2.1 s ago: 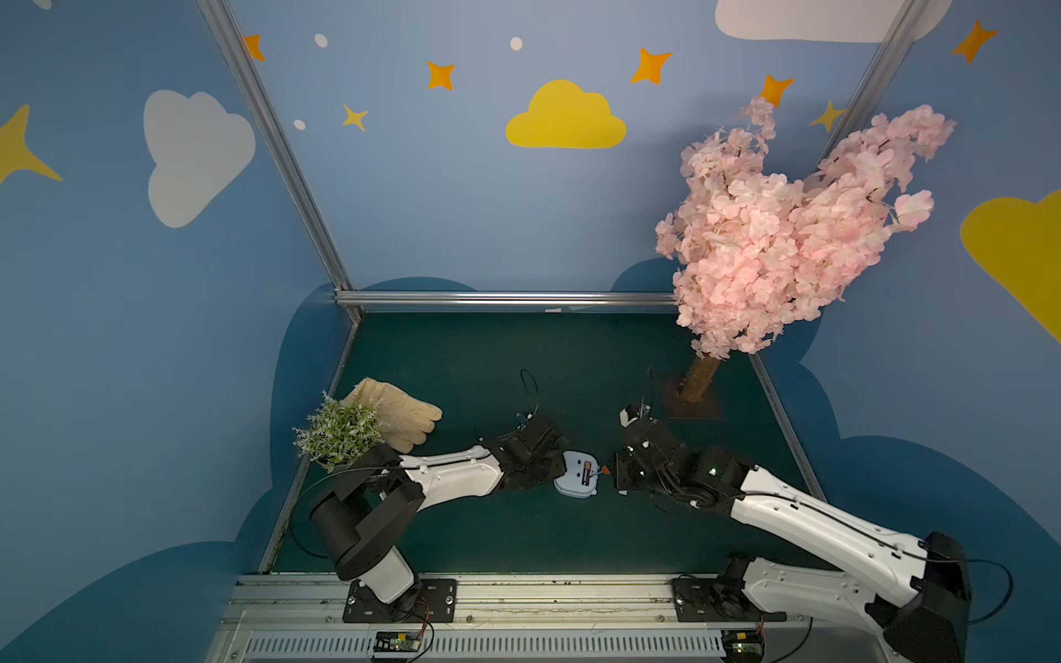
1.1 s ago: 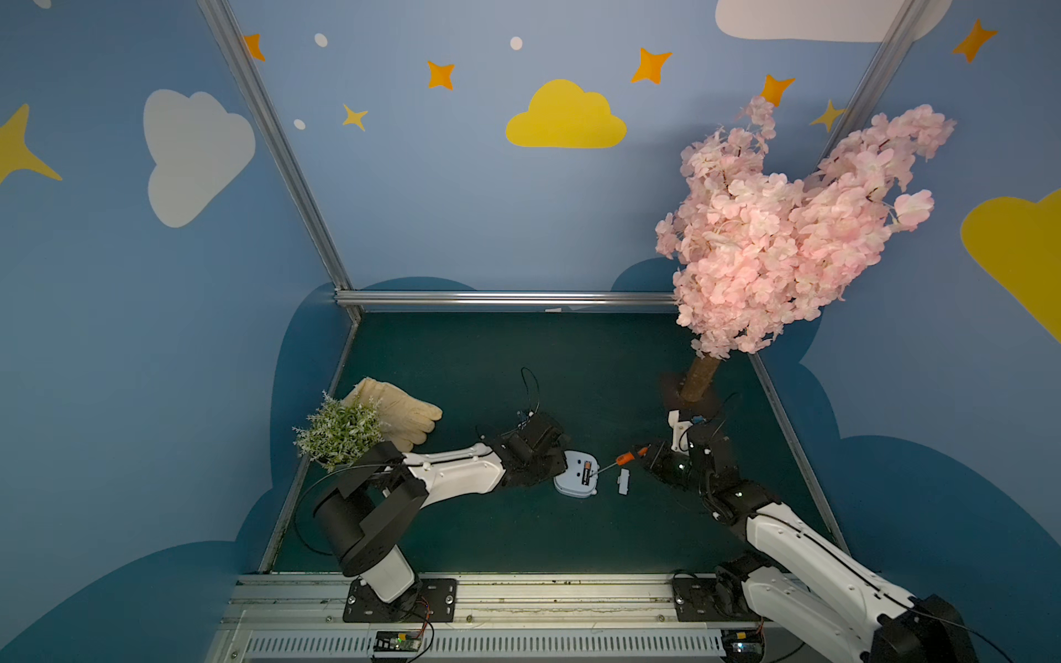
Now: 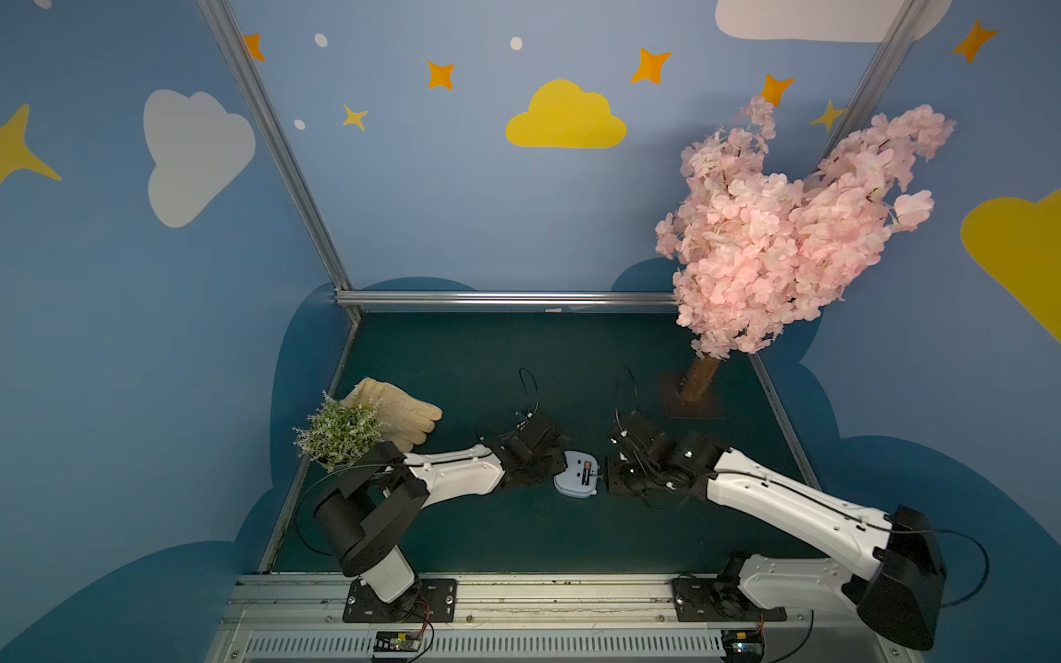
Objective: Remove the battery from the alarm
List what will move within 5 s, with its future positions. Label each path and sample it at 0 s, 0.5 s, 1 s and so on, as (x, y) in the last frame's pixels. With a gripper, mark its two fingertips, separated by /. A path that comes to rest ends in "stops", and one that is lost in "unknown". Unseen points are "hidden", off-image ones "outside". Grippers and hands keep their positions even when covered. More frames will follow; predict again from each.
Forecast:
light blue alarm clock: (577, 474) (577, 474) (571, 471) (556, 465) stops
black battery: (587, 474) (587, 474) (581, 472) (564, 467) (569, 456) hidden hidden hidden hidden hidden (501, 464)
orange-handled screwdriver: (612, 477) (614, 472) (610, 471) (600, 468) (606, 459) (604, 455) (599, 445) (613, 445) (638, 436) (653, 431) (628, 451)
left gripper: (559, 481)/(567, 456) (558, 479)/(567, 456) (553, 475)/(564, 453) (537, 472)/(552, 446) (547, 477)/(557, 448) (561, 475)/(571, 448) (568, 465)/(575, 450) (568, 462)/(575, 452) (564, 461)/(570, 452) (516, 454)/(522, 448) (499, 466)/(506, 457)
right gripper: (608, 484)/(608, 472) (609, 478)/(609, 466) (609, 476)/(609, 464) (604, 474)/(604, 463) (610, 465)/(610, 454) (607, 462)/(609, 450) (604, 452)/(606, 440) (617, 452)/(619, 440) (642, 444)/(645, 433) (657, 439)/(660, 428) (657, 448)/(660, 431)

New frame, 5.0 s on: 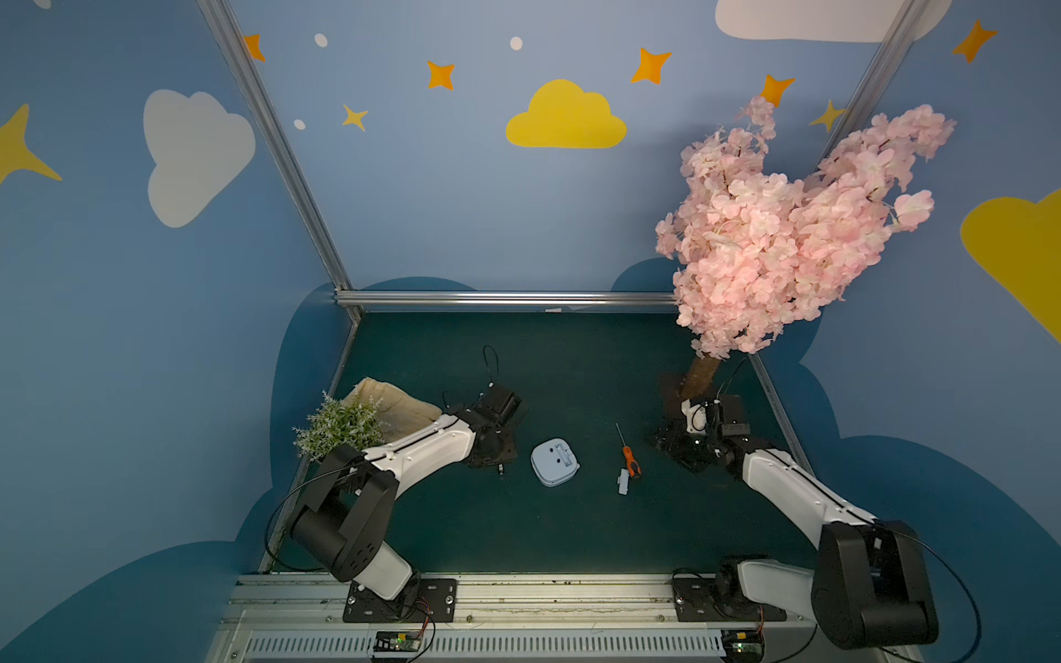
light blue battery cover: (623, 481) (625, 482) (625, 482) (625, 482) (625, 482) (624, 482) (618, 473) (599, 444) (586, 426) (582, 429) (574, 436)
left gripper: (499, 466)/(506, 457) (502, 473)/(507, 456) (502, 475)/(507, 458) (503, 476)/(508, 460) (506, 477)/(509, 461) (505, 477)/(509, 461) (509, 474)/(514, 457) (537, 459)/(548, 439) (560, 437)/(566, 422) (571, 422)/(574, 405) (574, 428)/(581, 413)
right gripper: (657, 448)/(660, 431) (648, 468)/(647, 448) (635, 478)/(634, 460) (623, 482)/(627, 471) (618, 481)/(633, 479) (618, 480)/(631, 480) (614, 472)/(624, 471) (600, 445)/(601, 439) (588, 426)/(588, 420) (584, 430)/(584, 424) (576, 435)/(576, 428)

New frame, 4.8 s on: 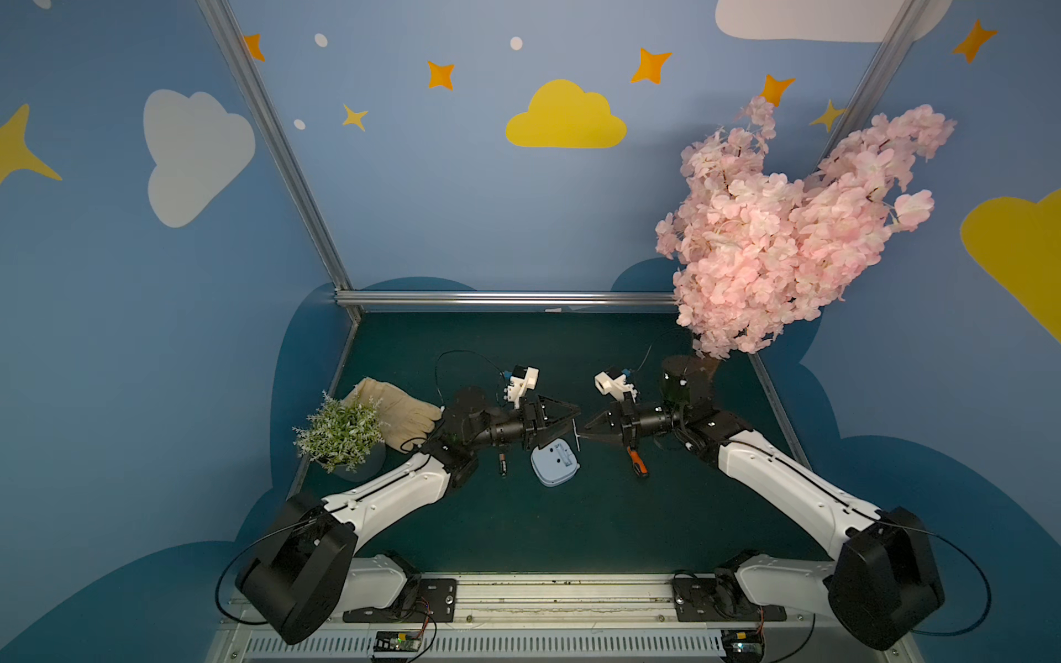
light blue battery cover: (575, 434) (572, 438) (571, 438) (569, 440) (563, 445) (562, 455) (561, 460) hidden hidden hidden (555, 457)
left gripper: (574, 426)/(579, 409) (575, 429)/(584, 416) (575, 430)/(582, 418) (571, 431)/(576, 422) (561, 436)/(568, 429) (558, 449)/(566, 442) (557, 455)/(565, 449) stops
right gripper: (579, 434)/(579, 428) (574, 436)/(574, 429) (574, 436)/(575, 429) (576, 436)/(579, 425) (583, 445)/(586, 437) (573, 463)/(574, 455) (561, 474)/(560, 465) stops

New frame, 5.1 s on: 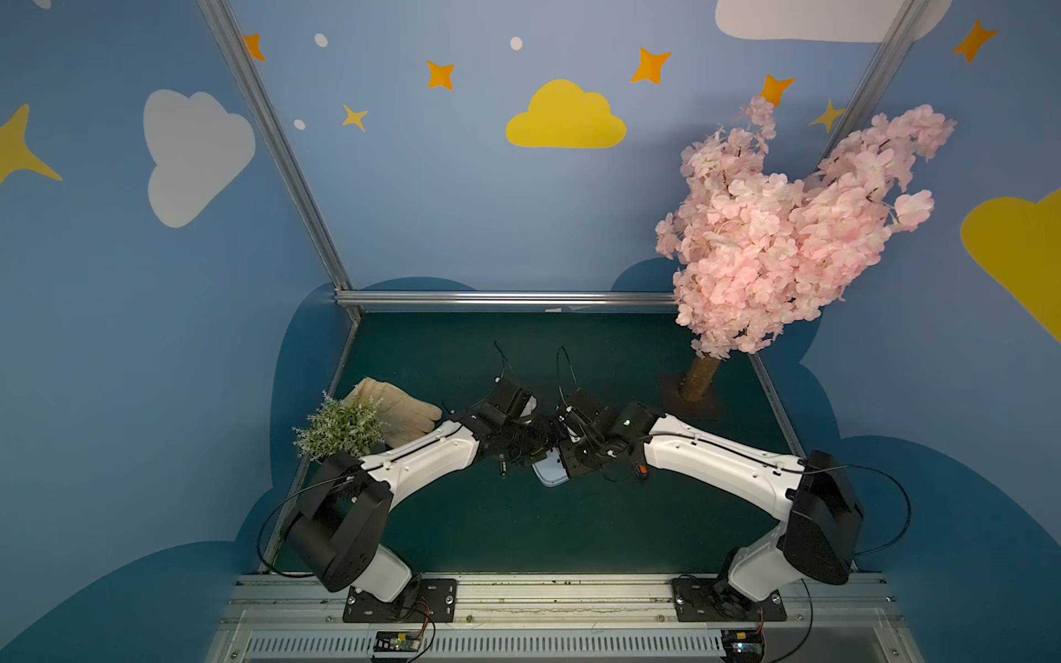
light blue battery cover: (555, 457) (573, 452) (576, 441) (577, 438) (576, 442) stops
left gripper: (549, 452)/(557, 444) (562, 439)/(569, 431) (568, 430)/(574, 423) (570, 428)/(577, 421) (570, 433)/(577, 426) (570, 438)/(576, 432) (569, 441)/(575, 434) (569, 441)/(575, 434) (569, 441)/(575, 434) (569, 441)/(577, 434) (567, 448)/(575, 423)
right gripper: (567, 474)/(562, 462) (581, 457)/(580, 448) (584, 446)/(584, 438) (586, 441)/(586, 432) (589, 441)/(589, 431) (586, 444)/(586, 435) (578, 450)/(578, 441) stops

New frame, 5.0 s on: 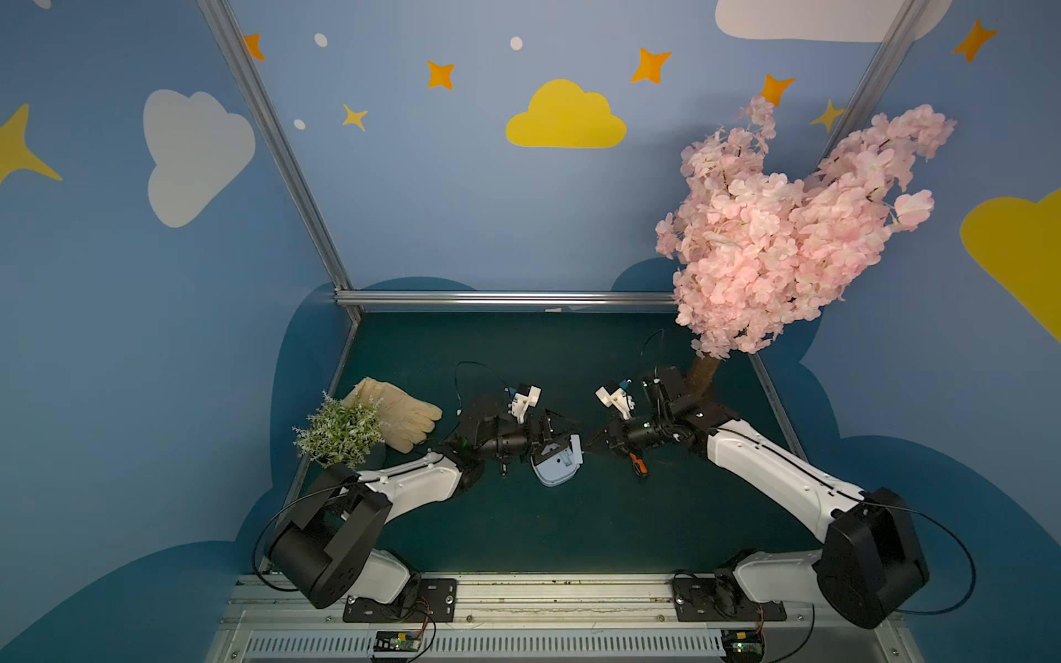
left gripper: (567, 448)/(575, 423) (542, 461)/(549, 449) (536, 466)/(542, 460) (545, 461)/(550, 456) (552, 456)/(558, 451) stops

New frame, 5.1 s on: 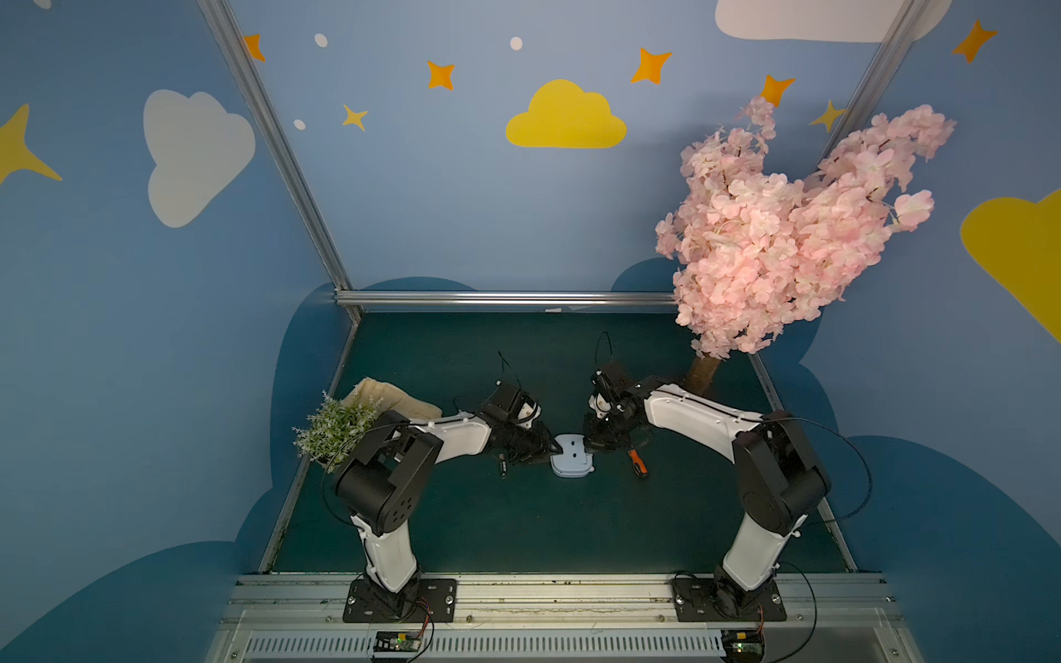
light blue alarm clock: (572, 456) (572, 456) (572, 456) (572, 456) (572, 456) (572, 456) (572, 456) (572, 458) (569, 470) (565, 477) (567, 482)
left gripper: (557, 454)/(564, 449) (557, 454)/(564, 449) (557, 454)/(564, 449) (557, 456)/(563, 451) (555, 455)/(562, 450) (556, 447)/(563, 442) (560, 416)/(573, 407) (566, 432)/(586, 415) (550, 454)/(570, 438) (544, 462)/(559, 448) (540, 474)/(557, 457)
right gripper: (587, 448)/(585, 441) (584, 448)/(582, 441) (584, 449)/(580, 443) (584, 449)/(580, 443) (585, 449)/(582, 443) (585, 453)/(582, 446) (587, 470)/(582, 459) (589, 509)/(572, 486) (580, 506)/(562, 483) (569, 514)/(552, 489) (564, 511)/(549, 484)

